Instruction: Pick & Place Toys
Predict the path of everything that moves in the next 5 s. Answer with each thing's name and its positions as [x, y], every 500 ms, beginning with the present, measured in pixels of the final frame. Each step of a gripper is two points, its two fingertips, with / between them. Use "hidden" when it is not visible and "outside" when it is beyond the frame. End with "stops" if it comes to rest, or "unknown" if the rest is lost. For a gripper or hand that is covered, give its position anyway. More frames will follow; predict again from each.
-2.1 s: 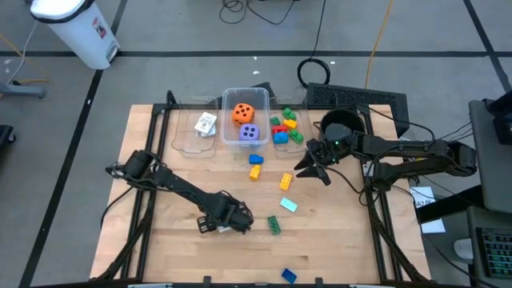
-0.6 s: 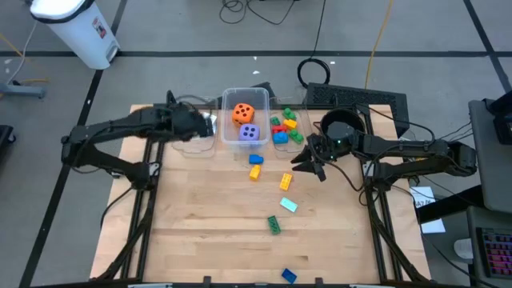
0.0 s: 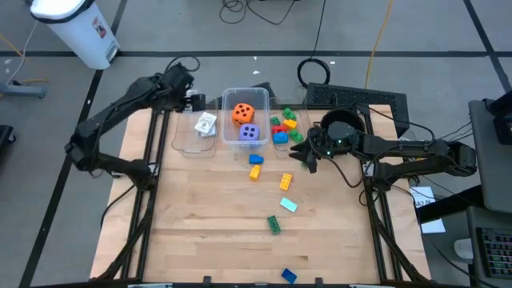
playing card: [191, 98] [201, 111] [203, 120] stops
robot's left gripper: [183, 106]/[198, 106] [191, 110]/[206, 111] [195, 116]/[209, 119] [196, 119]/[209, 122] [195, 119]/[209, 122] [195, 120]/[209, 122] [195, 122]/[212, 124] [193, 101]/[209, 102] [219, 99]/[220, 106] [239, 146]/[244, 154] [247, 162]/[257, 176]
robot's right gripper: [289, 155]/[290, 149] [289, 154]/[290, 149] [289, 154]/[290, 149] [290, 156]/[292, 152] [291, 158]/[293, 154] [290, 157]/[292, 153] [290, 157]/[292, 153] [290, 157]/[292, 153] [290, 161]/[292, 157] [291, 190]/[290, 185] [302, 213]/[302, 206]

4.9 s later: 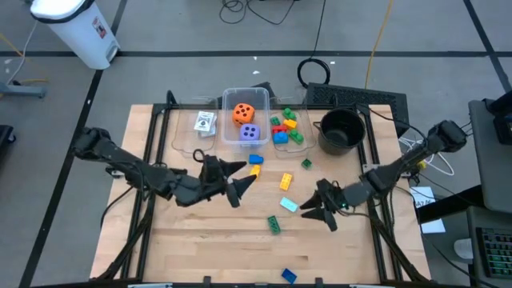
small green brick: [306, 163] [306, 163] [306, 163] [306, 163] [306, 163] hidden hidden [286, 150] [283, 147] [280, 146] [279, 144]
robot's left gripper: [248, 163]/[257, 175] [245, 162]/[254, 182] [245, 151]/[255, 170] [246, 136]/[257, 149] [247, 134]/[258, 147] [246, 133]/[258, 147] [246, 131]/[258, 144] [249, 128]/[260, 142] [266, 134]/[274, 154] [271, 137]/[278, 159] [274, 139]/[280, 161]
robot's right gripper: [301, 216]/[300, 210] [301, 192]/[304, 185] [305, 170]/[310, 164] [306, 164]/[314, 155] [304, 169]/[312, 160] [301, 166]/[305, 161] [295, 169]/[298, 165] [287, 150]/[288, 147] [285, 146]/[283, 146] [282, 143]/[279, 144] [281, 142]/[278, 143]

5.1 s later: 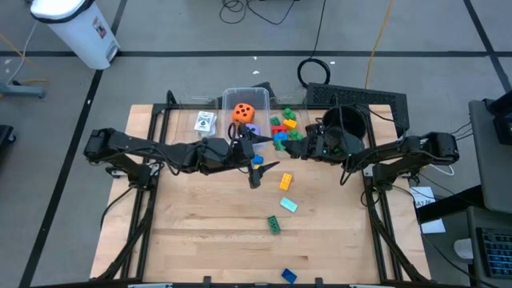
small green brick: [279, 144] [280, 144] [279, 145] [277, 142] [277, 141] [277, 138] [275, 132] [273, 125] [277, 120] [285, 118] hidden
robot's left gripper: [274, 139]/[280, 161] [275, 133]/[282, 155] [275, 130]/[283, 152] [280, 132]/[287, 153] [284, 130]/[291, 152] [279, 132]/[284, 147] [280, 134]/[283, 143] [273, 125]/[276, 134] [277, 114]/[280, 122] [292, 118]/[294, 125] [292, 133]/[294, 139]
robot's right gripper: [281, 142]/[278, 143] [282, 142]/[278, 143] [282, 143]/[278, 144] [278, 141]/[275, 142] [278, 140]/[275, 142] [279, 137]/[276, 138] [279, 137]/[276, 138] [289, 123]/[282, 125] [310, 114]/[302, 111] [306, 115]/[302, 109] [313, 113]/[312, 107]

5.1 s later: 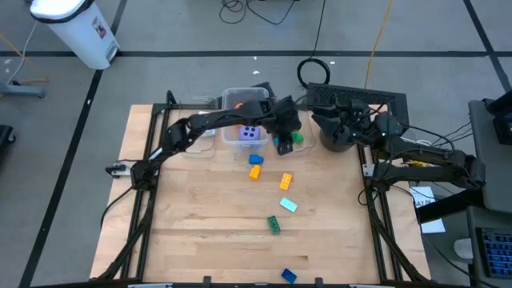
robot's left gripper: [292, 135]/[293, 142] [290, 139]/[291, 146] [290, 135]/[293, 145] [292, 112]/[295, 121] [268, 109]/[269, 116] [261, 155]/[262, 158] [250, 179]/[250, 183] [236, 199]/[235, 204] [228, 209]/[226, 215] stops
robot's right gripper: [312, 114]/[311, 108] [310, 116]/[309, 110] [310, 116]/[309, 110] [310, 116]/[309, 111] [308, 119]/[307, 114] [296, 155]/[295, 149] [292, 213]/[291, 202] [281, 211]/[285, 201] [288, 208]/[293, 198] stops

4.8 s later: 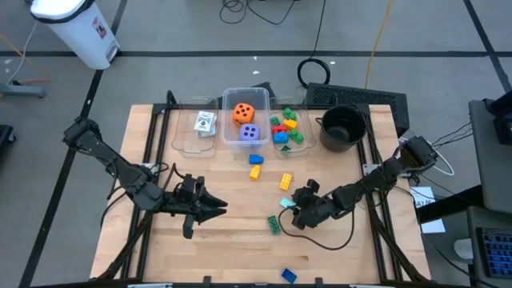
light blue brick: [289, 205] [289, 205] [289, 205] [288, 205] [275, 200] [271, 200] [274, 202] [275, 204] [277, 206] [270, 201] [252, 187]
robot's left gripper: [228, 206]/[227, 212] [228, 206]/[227, 212] [228, 206]/[227, 212] [228, 206]/[227, 212] [228, 205]/[228, 211] [243, 196]/[242, 203] [267, 193]/[266, 211] [274, 194]/[271, 210] [273, 203]/[272, 207] [268, 205]/[267, 208] [242, 189]/[241, 192]
robot's right gripper: [288, 206]/[292, 197] [285, 207]/[289, 197] [286, 208]/[290, 199] [286, 206]/[289, 201] [269, 199]/[271, 193] [270, 203]/[268, 201] [272, 205]/[269, 203] [275, 207]/[271, 205] [276, 207]/[271, 205] [277, 202]/[269, 199] [274, 175]/[266, 171]

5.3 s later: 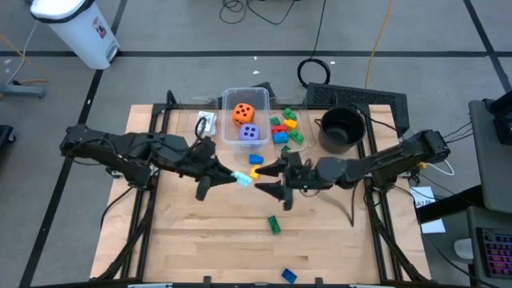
light blue brick: [242, 178] [254, 164] [264, 159] [270, 155] [269, 154] [270, 153] [272, 149] [274, 145] [277, 137] [280, 128] [283, 122]
robot's left gripper: [238, 176]/[238, 179] [250, 164]/[251, 166] [263, 156]/[264, 157] [265, 154]/[266, 155] [266, 152]/[267, 153] [266, 152]/[267, 153] [266, 152]/[267, 154] [266, 140]/[267, 144] [263, 122]/[262, 129] [263, 121]/[263, 128] [267, 116]/[268, 123]
robot's right gripper: [256, 183]/[256, 171] [260, 170]/[268, 154] [265, 167]/[273, 152] [268, 160]/[277, 146] [269, 159]/[274, 150] [269, 162]/[274, 152] [269, 161]/[274, 153] [271, 150]/[277, 143] [282, 123]/[286, 117] [287, 120]/[291, 115] [283, 128]/[286, 123]

